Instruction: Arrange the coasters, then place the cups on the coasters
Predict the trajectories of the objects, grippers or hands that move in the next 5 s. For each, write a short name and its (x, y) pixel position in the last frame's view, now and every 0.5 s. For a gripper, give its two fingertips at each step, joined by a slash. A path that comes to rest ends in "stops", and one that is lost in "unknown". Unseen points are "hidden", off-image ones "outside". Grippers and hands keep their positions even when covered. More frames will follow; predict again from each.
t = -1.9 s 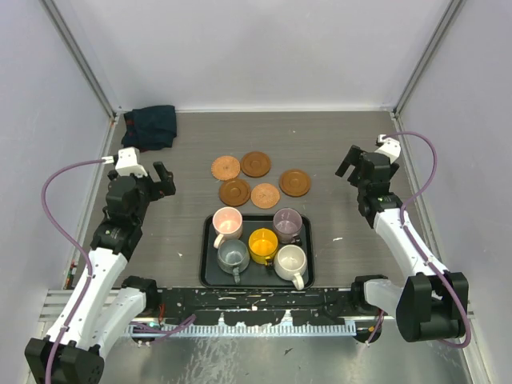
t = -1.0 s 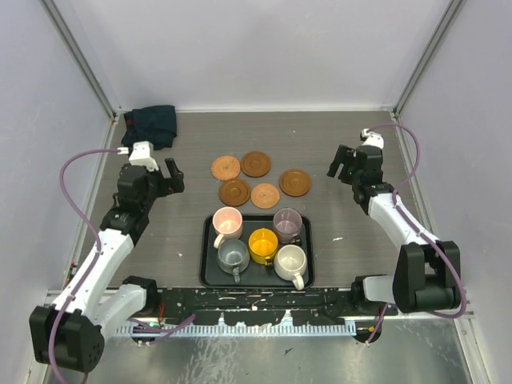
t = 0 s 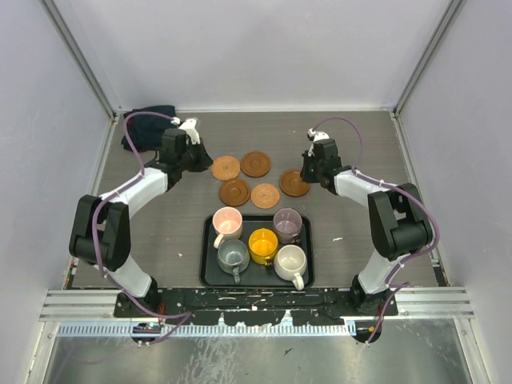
light woven coaster: (226, 168) (226, 168) (214, 167) (202, 166) (191, 166) (191, 166) (190, 166) (190, 166) hidden hidden (190, 166)
dark brown wooden coaster: (294, 182) (294, 182) (305, 177) (316, 172) (322, 169) stops
dark brown wooden coaster: (234, 192) (234, 192) (234, 192) (234, 192) (234, 192) (234, 192) (234, 192) (234, 192) (234, 192) (234, 192) (231, 179)
light woven coaster: (265, 196) (265, 196) (265, 196) (265, 196) (265, 196) (265, 196) (265, 196) (265, 196) (269, 190) (281, 177) (288, 169)
robot's left gripper: (211, 161)/(212, 161) (225, 163)/(226, 163) (230, 171)/(231, 171) (219, 168)/(220, 168) (197, 167)/(198, 167) (203, 154)/(206, 153) (238, 190)/(240, 190) (242, 194)/(244, 194) (241, 187)/(243, 187) (234, 184)/(236, 184) (228, 169)/(230, 169)
robot's right gripper: (301, 175)/(301, 175) (292, 180)/(292, 180) (293, 181)/(293, 181) (316, 169)/(316, 169) (323, 167)/(323, 167) (310, 144)/(310, 144) (280, 181)/(280, 181) (267, 198)/(267, 198) (269, 190)/(269, 190) (284, 177)/(284, 177) (289, 169)/(289, 169)

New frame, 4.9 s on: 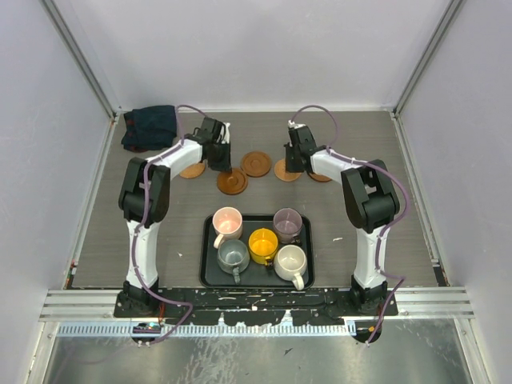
dark brown wooden coaster: (232, 181) (226, 167) (223, 162) stops
robot's left gripper: (229, 171)/(231, 171) (220, 160)/(222, 160) (217, 154)/(219, 154) (218, 156)/(220, 156) (218, 157)/(220, 157) (214, 149)/(216, 149) (198, 177)/(201, 177) (195, 182)/(197, 182) (192, 182)/(195, 182) stops
robot's right gripper: (289, 170)/(289, 170) (287, 166)/(287, 166) (288, 166)/(288, 166) (292, 161)/(292, 161) (292, 160)/(292, 160) (303, 141)/(303, 141) (321, 182)/(321, 182) (323, 187)/(323, 187) (319, 183)/(319, 183) (318, 176)/(318, 176) (317, 179)/(317, 179)

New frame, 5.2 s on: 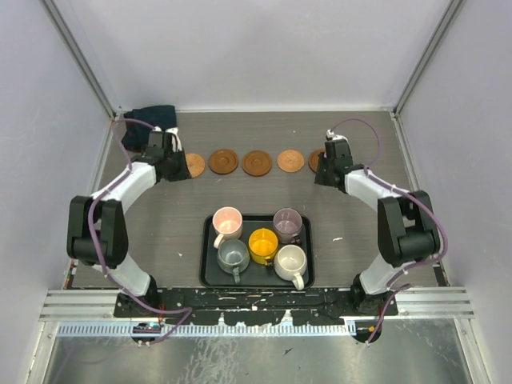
robot's left gripper: (187, 177)/(190, 176) (173, 169)/(187, 167) (187, 190)/(203, 190) (199, 206)/(217, 210) (208, 224)/(226, 229) (211, 234)/(228, 240) stops
robot's right gripper: (317, 179)/(321, 179) (326, 159)/(332, 161) (320, 165)/(334, 168) (293, 201)/(315, 199) (288, 221)/(309, 218) (289, 234)/(309, 231) (290, 239)/(308, 236) (287, 242)/(301, 239) (284, 243)/(297, 240) (289, 245)/(296, 243) (292, 244)/(296, 243)

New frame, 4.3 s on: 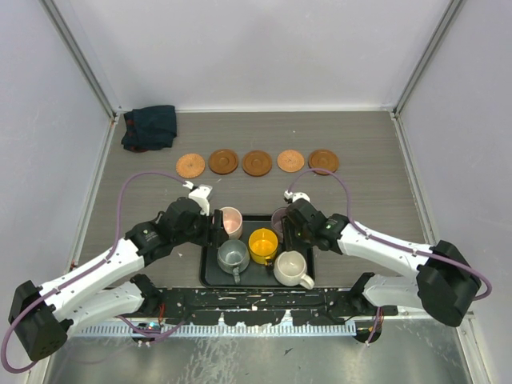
purple mug: (286, 225) (288, 223) (290, 222) (291, 218) (291, 212) (291, 207) (291, 213) (290, 219) stops
robot's right gripper: (285, 245)/(295, 243) (292, 245)/(295, 244) (295, 244)/(299, 244) (300, 237)/(304, 236) (303, 218)/(307, 217) (299, 216)/(303, 215) (295, 238)/(299, 237) (290, 245)/(302, 242) (289, 245)/(302, 242) (291, 242)/(299, 241) (292, 241)/(296, 240)

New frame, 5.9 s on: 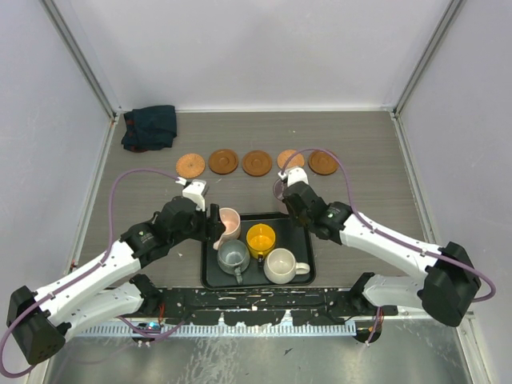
purple mug: (287, 196) (308, 168) (323, 151) (324, 152) stops
robot's right gripper: (293, 213)/(297, 211) (316, 176)/(321, 175) (323, 163)/(327, 162) (325, 168)/(329, 167) (325, 167)/(329, 167) (326, 168)/(330, 168) (325, 169)/(330, 168) (322, 169)/(333, 168) (324, 167)/(341, 168) (297, 197)/(316, 192) (281, 235)/(299, 225)

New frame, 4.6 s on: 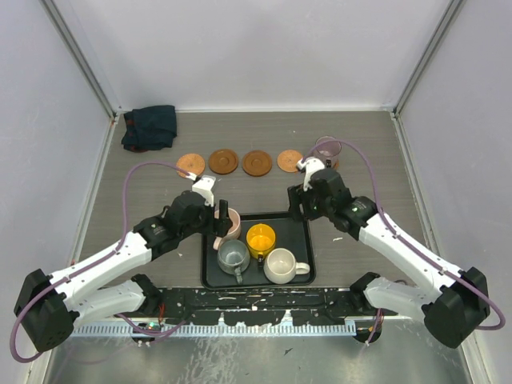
cream white mug: (282, 266) (282, 266) (282, 266) (283, 264) (283, 261) (283, 259) (285, 242) (288, 232) stops
yellow mug: (261, 242) (261, 242) (261, 241) (260, 240) (258, 239) (258, 238) (255, 235) stops
robot's right gripper: (289, 212)/(308, 205) (281, 240)/(298, 229) (280, 258)/(293, 248) (283, 253)/(292, 247) (290, 251)/(291, 251) (295, 248)/(296, 247) (300, 234)/(301, 234) (303, 227)/(304, 227) (303, 226)/(303, 226) (296, 224)/(306, 223) (286, 222)/(307, 219)

